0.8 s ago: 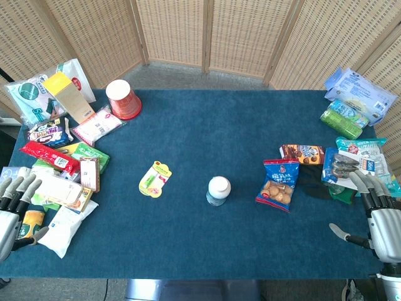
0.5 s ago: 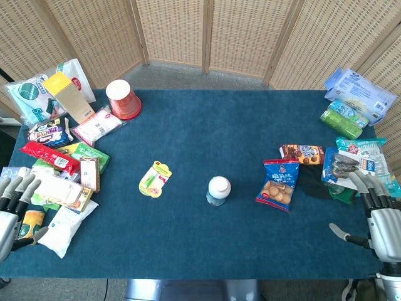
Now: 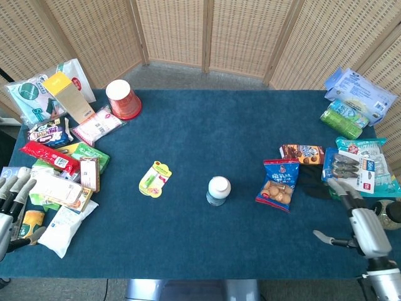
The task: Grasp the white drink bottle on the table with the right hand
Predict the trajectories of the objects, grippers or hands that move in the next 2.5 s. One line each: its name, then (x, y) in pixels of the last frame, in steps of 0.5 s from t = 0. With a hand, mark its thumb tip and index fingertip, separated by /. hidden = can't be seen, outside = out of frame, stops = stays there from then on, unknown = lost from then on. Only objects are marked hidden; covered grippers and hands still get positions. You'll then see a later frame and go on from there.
white drink bottle: (219, 191) (219, 191) (219, 191) (217, 190) (223, 192) (218, 181)
left robot hand: (45, 228)/(35, 180) (43, 226)/(32, 178) (43, 224)/(32, 176) (43, 223)/(33, 175) (41, 222)/(30, 170) (40, 224)/(30, 169)
right robot hand: (313, 231)/(328, 179) (271, 223)/(276, 176) (237, 214)/(241, 168) (214, 212)/(219, 165) (213, 203)/(218, 176) (206, 192)/(210, 168)

